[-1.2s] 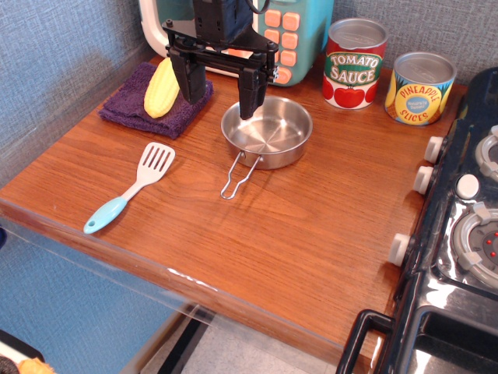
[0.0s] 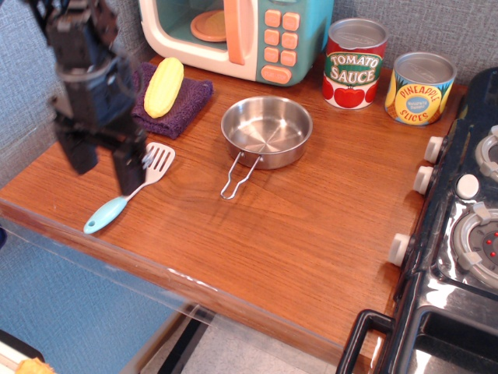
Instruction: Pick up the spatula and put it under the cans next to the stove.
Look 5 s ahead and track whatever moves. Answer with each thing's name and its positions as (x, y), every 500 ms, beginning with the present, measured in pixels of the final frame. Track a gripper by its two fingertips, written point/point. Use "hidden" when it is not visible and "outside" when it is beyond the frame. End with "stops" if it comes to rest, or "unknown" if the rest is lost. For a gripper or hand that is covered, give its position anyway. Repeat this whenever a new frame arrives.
white spatula with light blue handle: (133, 185) (133, 185) (133, 185) (132, 185) (131, 171) (157, 140) (262, 140) (323, 172) (358, 190) stops
black robot gripper: (83, 172)/(129, 193) (83, 190)/(124, 213) (81, 203)/(119, 226) (82, 217)/(109, 233) (86, 210)/(104, 221) (114, 181)/(136, 191) (216, 183)/(242, 194) (283, 213)/(309, 224) (314, 222)/(353, 239) (272, 168)/(329, 190) (219, 132)/(278, 152)

